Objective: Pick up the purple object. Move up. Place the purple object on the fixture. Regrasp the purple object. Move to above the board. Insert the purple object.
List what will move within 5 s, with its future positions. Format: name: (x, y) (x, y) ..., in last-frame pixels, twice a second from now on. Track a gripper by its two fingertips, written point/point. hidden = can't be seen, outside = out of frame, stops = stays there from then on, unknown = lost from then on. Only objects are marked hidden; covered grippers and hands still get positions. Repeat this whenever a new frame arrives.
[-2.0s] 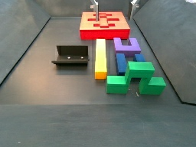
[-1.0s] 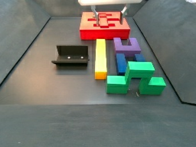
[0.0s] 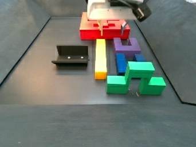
purple U-shaped block: (127, 47) (127, 47) (127, 47) (127, 47) (127, 47) (128, 46) (128, 46) (127, 46) (122, 40) (115, 32) (106, 27)
gripper: (101, 35)/(120, 34) (104, 36)/(122, 37) (104, 40)/(122, 40) (106, 42)/(123, 42) (110, 43)/(122, 42) (112, 42)/(120, 42) (113, 43)/(121, 43) (112, 42)/(120, 42) (113, 32)/(122, 32) (102, 25)/(111, 26) (92, 20)/(101, 21)

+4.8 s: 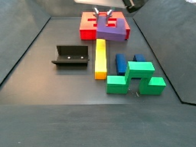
purple U-shaped block: (111, 29) (99, 25) (89, 23) (81, 25) (77, 30) (76, 34) (72, 39) (70, 45) (69, 48) stops
gripper: (95, 21)/(105, 22) (86, 17)/(95, 18) (77, 13)/(86, 15) (67, 13)/(77, 15) (62, 20)/(73, 21) (62, 25)/(72, 25) (58, 29)/(68, 30) (55, 34)/(65, 35) (55, 36)/(65, 38) (56, 37)/(66, 38) (48, 37)/(71, 39)

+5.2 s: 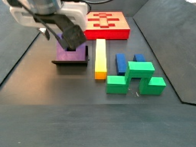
gripper: (48, 38)/(70, 40) (48, 39)/(70, 41) (48, 36)/(69, 38) (47, 33)/(69, 35) (48, 35)/(69, 36) (48, 37)/(70, 38) (49, 41)/(71, 42) (50, 42)/(71, 43) (57, 42)/(67, 42) stops

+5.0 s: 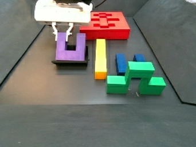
purple U-shaped block: (71, 47) (66, 23) hidden hidden hidden hidden hidden hidden hidden (103, 5) (102, 6)
gripper: (57, 41)/(67, 42) (51, 20)/(62, 20) outside outside outside outside outside outside outside outside outside/(98, 0)

